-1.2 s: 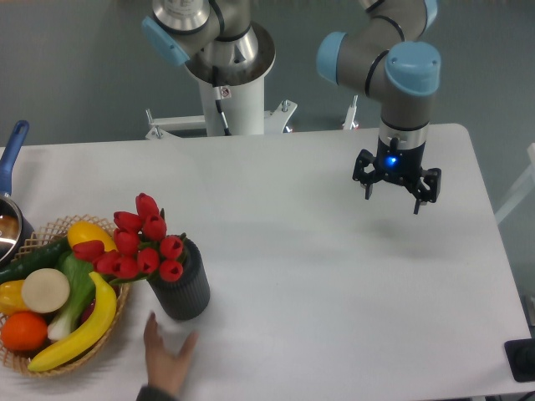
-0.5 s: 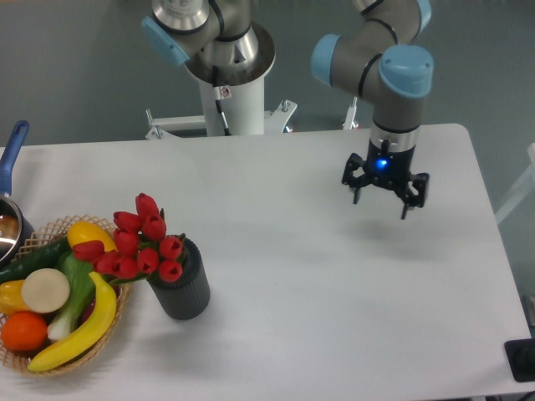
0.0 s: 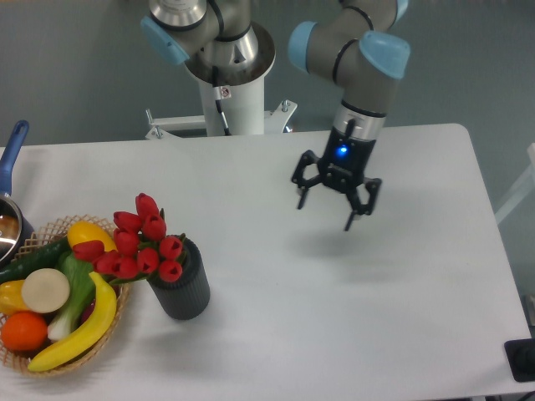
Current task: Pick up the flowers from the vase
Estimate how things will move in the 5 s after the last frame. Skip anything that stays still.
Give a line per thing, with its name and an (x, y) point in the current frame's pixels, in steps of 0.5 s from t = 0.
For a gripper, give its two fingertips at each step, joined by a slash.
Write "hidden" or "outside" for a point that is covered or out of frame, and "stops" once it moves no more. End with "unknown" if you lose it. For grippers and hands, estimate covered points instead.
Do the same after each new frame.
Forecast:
red tulip bouquet: (140, 249) (140, 249) (140, 249) (139, 249) (131, 247) (128, 244) (134, 232) (140, 220) (148, 203) (174, 172) (223, 142)
dark ribbed vase: (179, 279) (179, 279) (179, 279) (178, 279) (176, 278) (175, 277) (175, 274) (175, 271) stops
gripper: (348, 225)/(304, 206) (263, 244)/(224, 213) (205, 245)/(169, 208) (167, 260)/(137, 219) (153, 258)/(139, 238) (150, 250)/(150, 250) (158, 249)/(158, 249) (160, 235)/(160, 235) (154, 209)/(154, 209) (170, 186)/(170, 186) (218, 160)/(218, 160)

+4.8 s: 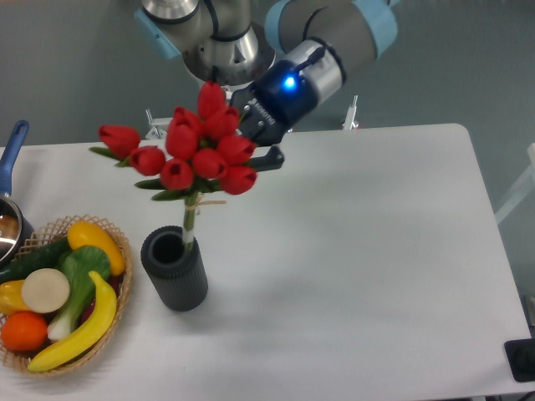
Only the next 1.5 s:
red tulip bouquet: (191, 155) (264, 156) (337, 194) (370, 212)
gripper: (190, 170)/(190, 170) (265, 154)/(265, 154) (343, 199)/(343, 199) (385, 198)/(385, 198)

